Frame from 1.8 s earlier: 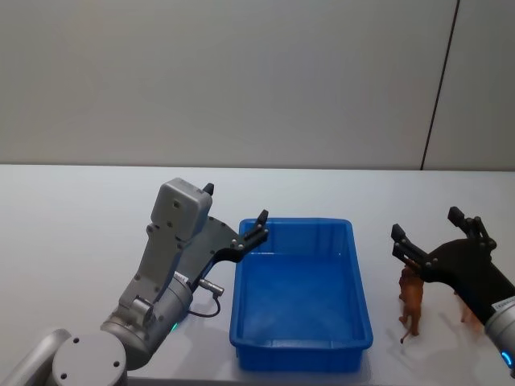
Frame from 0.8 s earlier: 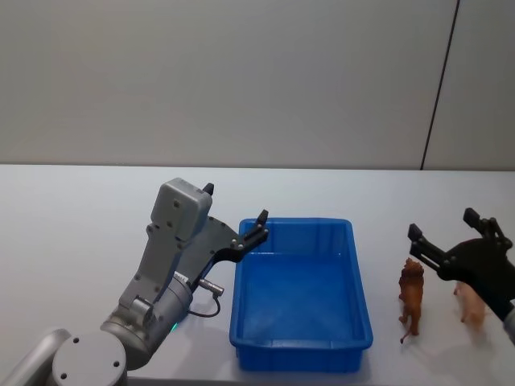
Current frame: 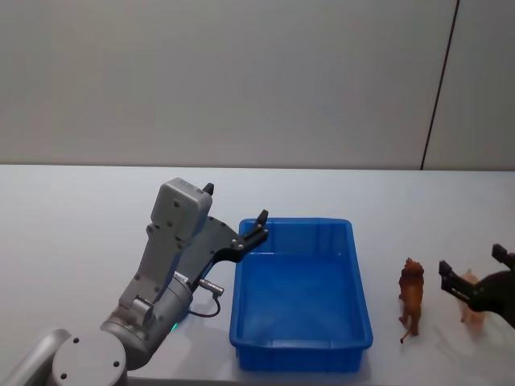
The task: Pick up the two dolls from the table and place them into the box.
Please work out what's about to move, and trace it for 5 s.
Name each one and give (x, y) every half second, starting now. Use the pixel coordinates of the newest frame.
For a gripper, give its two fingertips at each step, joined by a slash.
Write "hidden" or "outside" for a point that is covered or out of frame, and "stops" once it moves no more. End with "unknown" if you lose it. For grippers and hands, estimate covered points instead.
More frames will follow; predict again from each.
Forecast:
pink toy pig: (471, 298) (471, 298) (471, 298) (471, 296) (471, 287) (471, 277) (456, 251) (406, 229) (346, 269) (299, 317) (279, 323)
robot's right gripper: (440, 270)/(490, 254) (448, 292)/(497, 274) (448, 306)/(496, 290) (443, 313)/(491, 300) (450, 308)/(482, 301) (459, 295)/(478, 291) (445, 258)/(465, 254) (391, 236)/(410, 229) (336, 248)/(354, 240) (311, 262)/(347, 245) (335, 257)/(383, 239)

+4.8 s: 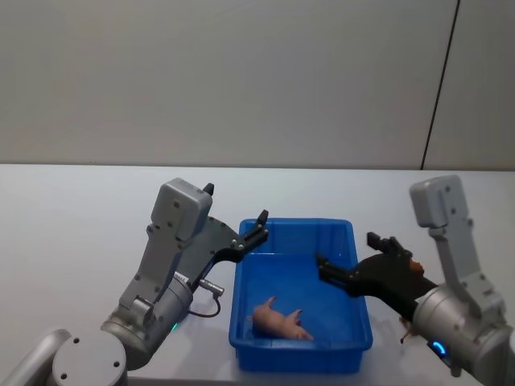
brown toy lion: (411, 296) (411, 296) (411, 296) (411, 296) (411, 296) (411, 296) (408, 279) (403, 250) (389, 246) (360, 278) (332, 311)
robot's right gripper: (317, 261)/(365, 241) (363, 256)/(412, 240) (385, 268)/(434, 255) (383, 284)/(431, 271) (385, 291)/(434, 279) (387, 301)/(429, 290) (399, 298)/(419, 293) (400, 261)/(418, 258) (369, 229)/(387, 225) (326, 239)/(354, 230) (318, 237)/(366, 222)

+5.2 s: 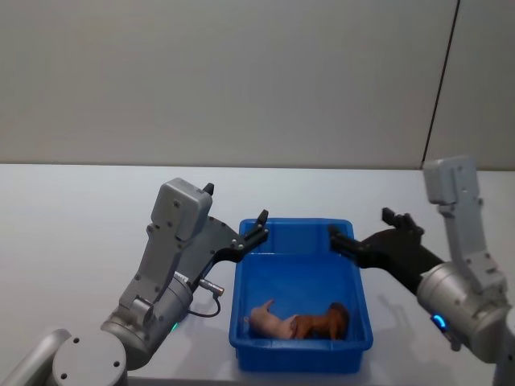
blue toy duck: hidden hidden (174, 301) (174, 301) (174, 301) (174, 301) (173, 299) (173, 294) (172, 288) (193, 260) (228, 216)
robot's left gripper: (208, 186)/(259, 211) (208, 188)/(259, 213) (182, 215)/(234, 240) (152, 248)/(205, 270) (148, 260)/(196, 283) (147, 271)/(191, 294) (147, 279)/(188, 301) (156, 283)/(190, 304) (167, 285)/(186, 298) (172, 248)/(189, 260) (227, 204)/(239, 215)
robot's right gripper: (330, 232)/(379, 216) (360, 232)/(409, 215) (369, 232)/(417, 215) stops

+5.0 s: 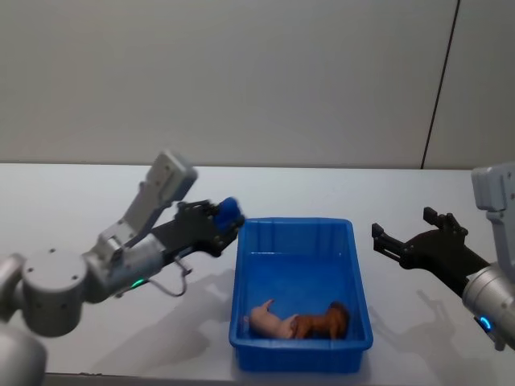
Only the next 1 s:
blue toy duck: (228, 216) (264, 238) (274, 279)
robot's left gripper: (227, 204)/(239, 215) (275, 177)/(297, 201) (286, 162)/(318, 199)

